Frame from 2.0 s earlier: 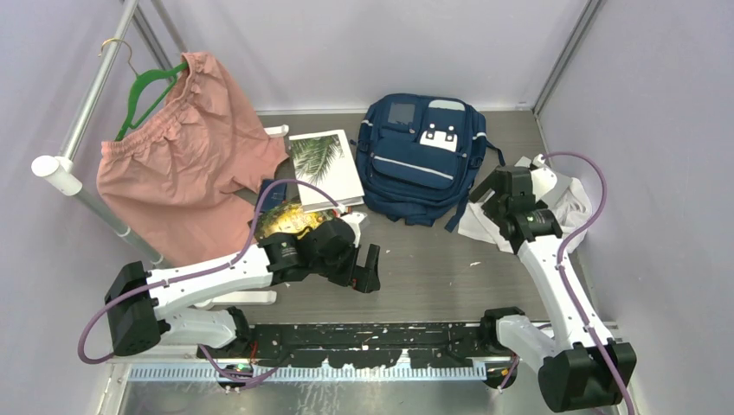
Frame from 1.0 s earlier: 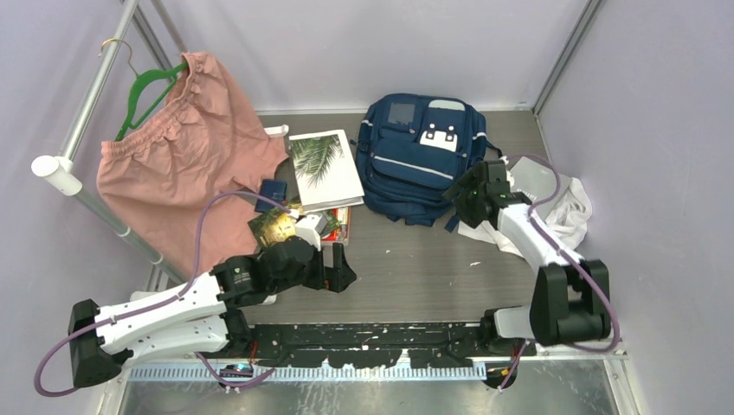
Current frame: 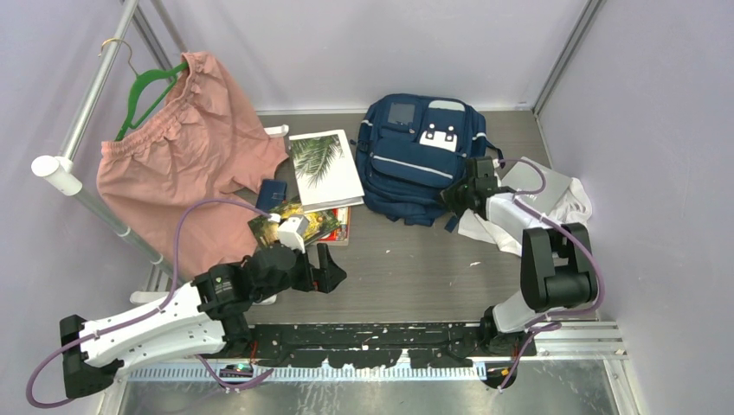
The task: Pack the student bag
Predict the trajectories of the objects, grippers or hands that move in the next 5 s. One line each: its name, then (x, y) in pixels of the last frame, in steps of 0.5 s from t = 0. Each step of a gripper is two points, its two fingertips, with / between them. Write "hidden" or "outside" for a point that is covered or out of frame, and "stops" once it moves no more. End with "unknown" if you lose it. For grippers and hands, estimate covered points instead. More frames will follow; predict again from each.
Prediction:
navy blue backpack: (421, 158) (423, 176) (431, 189) (434, 197) (434, 198) (434, 199) (434, 196) (418, 197) (407, 193) stops
white palm-leaf book: (326, 170) (326, 170) (326, 170) (326, 170) (326, 170) (325, 170) (324, 170) (318, 170) (306, 170) stops
robot's left gripper: (316, 268)/(345, 273) (314, 229)/(348, 244) (347, 195)/(374, 222) (377, 196)/(395, 228) (390, 201)/(404, 232) (406, 196)/(407, 197) (414, 152)/(415, 153) (400, 160)/(401, 161) (389, 166)/(391, 167) (382, 176)/(408, 196) (368, 190)/(398, 209)
robot's right gripper: (435, 200)/(435, 200) (442, 168)/(442, 168) (451, 176)/(451, 177) (450, 185)/(450, 185) (449, 187)/(449, 187) (458, 190)/(482, 207) (460, 225)/(485, 248) (446, 228)/(448, 230) (495, 191)/(509, 218) (502, 205)/(512, 234) (533, 211)/(545, 239)

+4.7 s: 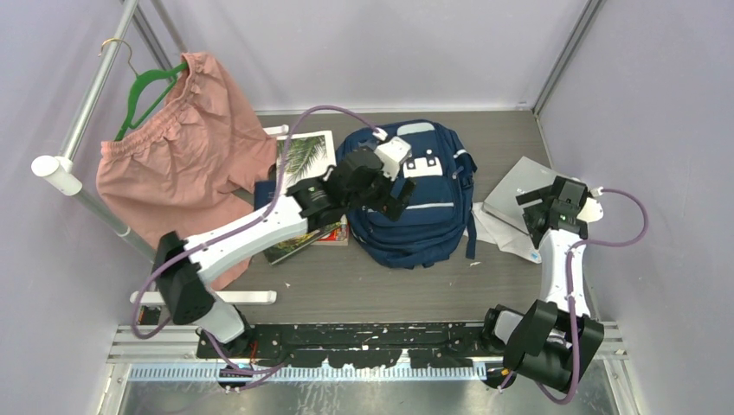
grey ianra book: (526, 194) (526, 194) (526, 194) (524, 190) (523, 180) (468, 165) (388, 160) (375, 180) (365, 190) (358, 193) (351, 186)
robot's left gripper: (379, 181)/(408, 203) (364, 203)/(394, 220) (356, 210)/(387, 225) (353, 217)/(384, 231) (331, 205)/(364, 219) (315, 199)/(350, 211) (296, 184)/(332, 188) (313, 207)/(333, 195) (334, 198)/(342, 181) (337, 187)/(340, 179) (325, 176)/(328, 170)
robot's right gripper: (522, 204)/(532, 233) (530, 213)/(542, 237) (540, 213)/(542, 224) (531, 212)/(532, 216) (531, 199)/(531, 199) (515, 178)/(515, 178) (421, 177)/(421, 177) (408, 198)/(408, 198) (404, 201)/(404, 201) (399, 204)/(400, 208) (419, 201)/(420, 220)

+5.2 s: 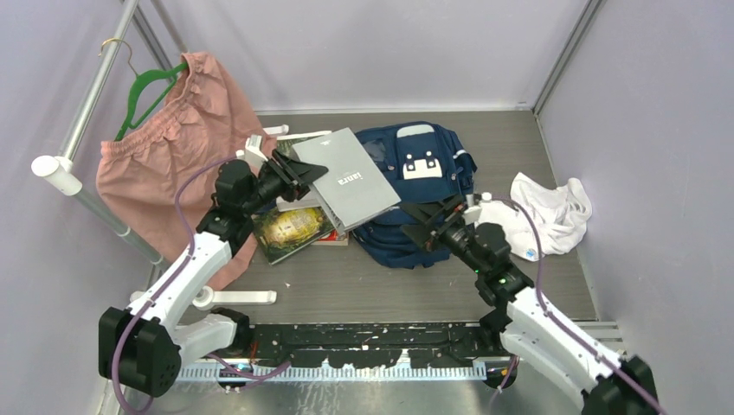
grey ianra book: (347, 179) (350, 178) (349, 180) (342, 170) (353, 218) (336, 201) (340, 218) (333, 185) (344, 203) stops
robot's left gripper: (325, 175)/(327, 169) (328, 174)/(330, 167) (329, 176)/(330, 170) (321, 164)/(323, 159) (339, 201)/(340, 201) (319, 186)/(324, 191) (329, 202)/(332, 207) (317, 170)/(324, 166) (322, 195)/(326, 186) stops
robot's right gripper: (400, 206)/(401, 226) (368, 199)/(368, 216) (363, 185)/(361, 202) (403, 191)/(401, 207) (409, 189)/(426, 192) (411, 187)/(430, 195) (406, 205)/(422, 202) (415, 205)/(440, 207) (402, 223)/(428, 213) (365, 242)/(390, 210) (362, 222)/(380, 197)

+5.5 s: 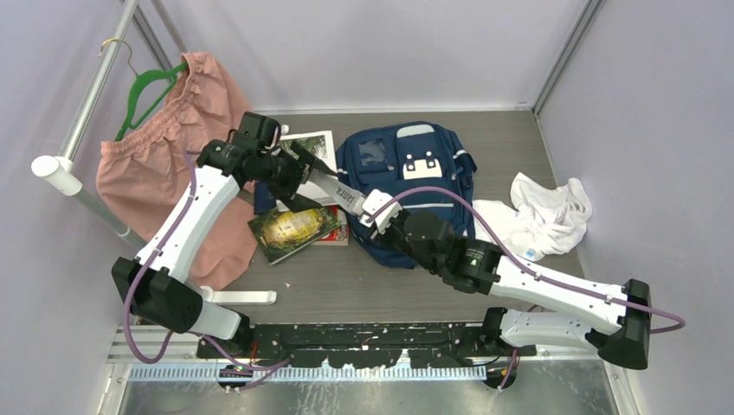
grey ianra book: (346, 197) (358, 212) (360, 240) (354, 255) (350, 259) (349, 237) (348, 174) (376, 157) (373, 153) stops
robot's left gripper: (323, 205)/(337, 176) (297, 195)/(323, 184) (316, 201)/(328, 218) (332, 233)/(338, 246) (341, 247)/(342, 250) (339, 230)/(340, 230) (329, 170)/(330, 168) (360, 155)/(361, 153) (357, 148)/(358, 145) stops
robot's right gripper: (371, 219)/(380, 208) (386, 221)/(394, 211) (387, 251)/(390, 243) (383, 259)/(384, 252) (380, 259)/(380, 253) (406, 214)/(431, 202) (419, 199)/(433, 213) (422, 174)/(422, 188) (402, 173)/(404, 189) (389, 160)/(391, 176) (386, 155)/(385, 166)

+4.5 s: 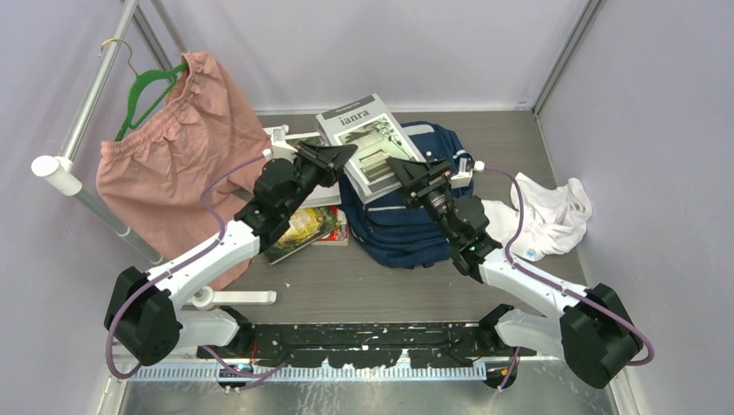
grey ianra book: (370, 148) (371, 150) (398, 152) (480, 178) (520, 191) (528, 195) (529, 196) (526, 195) (528, 196) (529, 198) (497, 198)
robot's left gripper: (354, 150)/(355, 147) (355, 152)/(356, 150) (349, 166)/(356, 148) (353, 168)/(385, 167) (389, 225)/(407, 254) (400, 234)/(409, 254) (399, 237)/(409, 259) (405, 240)/(405, 241) (404, 231)/(404, 232) (401, 214)/(401, 215) (395, 159)/(395, 159)
robot's right gripper: (389, 159)/(390, 174) (385, 156)/(385, 166) (410, 158)/(409, 164) (501, 178)/(505, 186) (519, 196)/(528, 206) (528, 198)/(537, 208) (529, 200)/(538, 209) (525, 199)/(535, 209) (528, 200)/(537, 210) (529, 203)/(538, 213) (503, 208)/(511, 213)

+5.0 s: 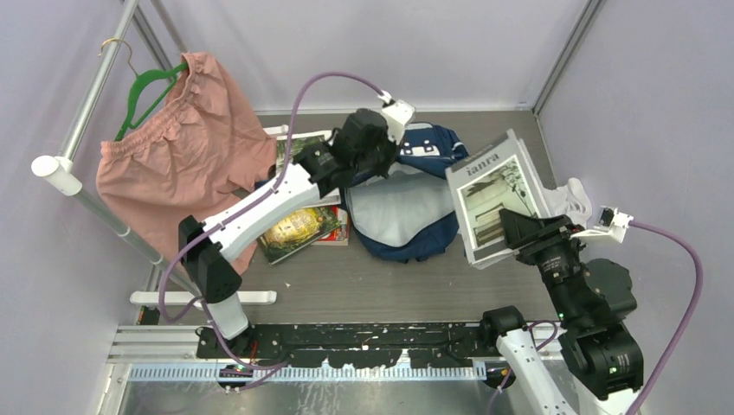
grey ianra book: (497, 198) (424, 236) (412, 223) (411, 202) (409, 181) (405, 167) (410, 183) hidden hidden hidden hidden
robot's left gripper: (395, 158)/(395, 158) (389, 142)/(390, 142) (402, 163)/(403, 164) (405, 164)/(405, 164) (409, 167)/(410, 167) (407, 165)/(408, 165) (411, 169)/(411, 169) (422, 168)/(422, 168) (405, 169)/(430, 173) (309, 180)/(338, 179) (276, 209)/(308, 201)
robot's right gripper: (502, 207)/(511, 213) (439, 237)/(445, 236) (425, 220)/(427, 229) (432, 200)/(433, 209) (405, 179)/(407, 187) (400, 162)/(402, 171) (409, 178)/(416, 203) (434, 209)/(454, 229) (474, 211)/(503, 228) (398, 214)/(428, 222) (396, 193)/(423, 205)

